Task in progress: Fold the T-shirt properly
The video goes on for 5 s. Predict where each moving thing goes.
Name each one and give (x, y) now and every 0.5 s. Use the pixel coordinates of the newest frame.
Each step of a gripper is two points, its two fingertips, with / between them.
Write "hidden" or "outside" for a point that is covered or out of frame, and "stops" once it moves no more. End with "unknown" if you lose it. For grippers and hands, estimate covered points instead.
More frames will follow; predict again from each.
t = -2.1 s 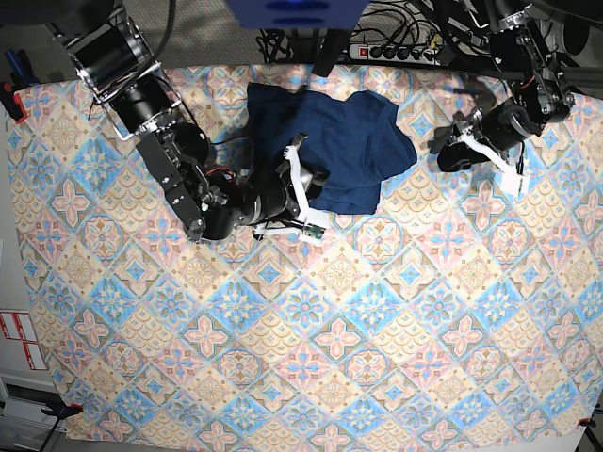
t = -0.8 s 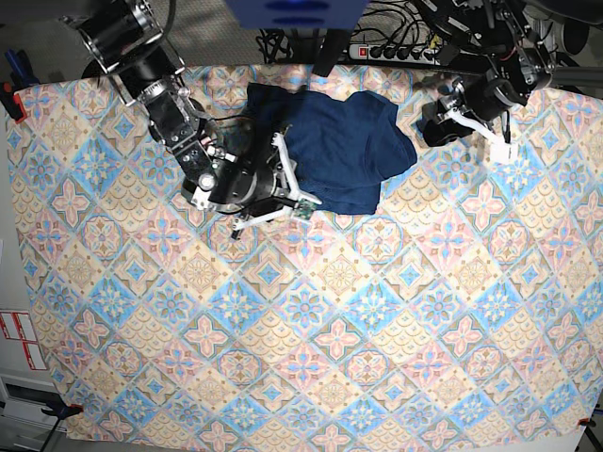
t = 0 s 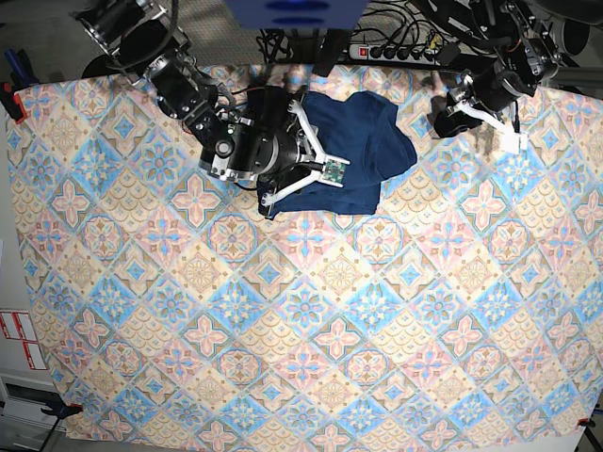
navy blue T-shirt: (326, 151) (326, 151) (326, 151) (325, 151) (322, 153) (322, 153) (322, 153) (322, 153) (322, 153) (321, 154) (313, 162)
robot's right gripper: (307, 148)/(302, 162) (314, 150)/(310, 164) (333, 177)/(331, 195) (335, 164)/(333, 181) (345, 198)/(342, 215) (342, 187)/(338, 203) (337, 166)/(333, 182) (344, 170)/(340, 187) (335, 160)/(331, 176) (336, 175)/(336, 176) (321, 209)/(321, 210)

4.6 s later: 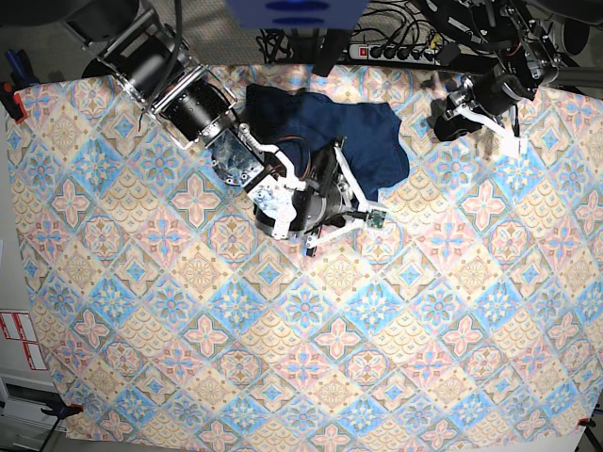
navy blue T-shirt: (320, 154) (311, 164) (302, 173) (292, 178) (294, 180) (296, 180) (295, 182) (298, 194) (302, 199) stops
robot's left gripper: (443, 130)/(435, 133) (443, 130)/(436, 133) (444, 130)/(436, 133) (443, 135)/(436, 137) (437, 156)/(430, 158) (382, 204)/(374, 204) (345, 191)/(335, 191) (324, 224)/(315, 223) (356, 229)/(346, 227) (446, 190)/(436, 190) (447, 190)/(437, 191)
robot's right gripper: (338, 188)/(338, 189) (318, 206)/(317, 207) (293, 223)/(292, 225) (264, 224)/(263, 225) (241, 242)/(229, 255) (221, 211)/(219, 212) (224, 182)/(222, 184) (228, 156)/(226, 158) (230, 188)/(228, 191) (330, 191)/(328, 193) (339, 167)/(337, 169)

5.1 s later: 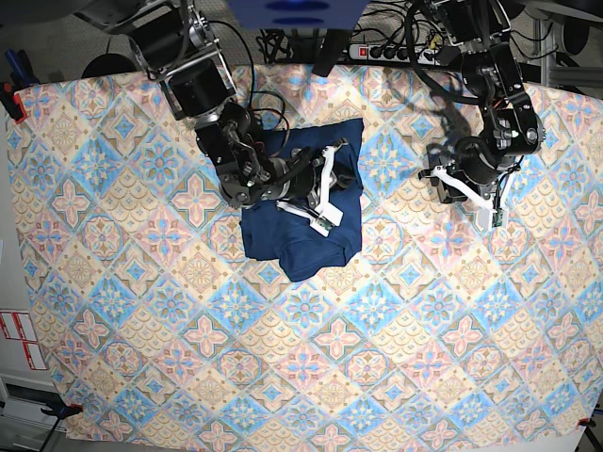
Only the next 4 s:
navy blue T-shirt: (303, 199) (245, 220) (196, 238) stops
robot's left gripper: (447, 192)/(437, 192) (447, 192)/(437, 193) (447, 192)/(436, 193) (453, 188)/(442, 188) (452, 124)/(446, 124) (461, 47)/(456, 47) (452, 11)/(451, 11) outside (395, 6)/(394, 6)
robot's right gripper: (339, 166)/(338, 167) (272, 201)/(270, 202) (223, 222)/(222, 223) (221, 221)/(219, 222) (157, 136)/(155, 137) (116, 57)/(114, 58) outside outside outside

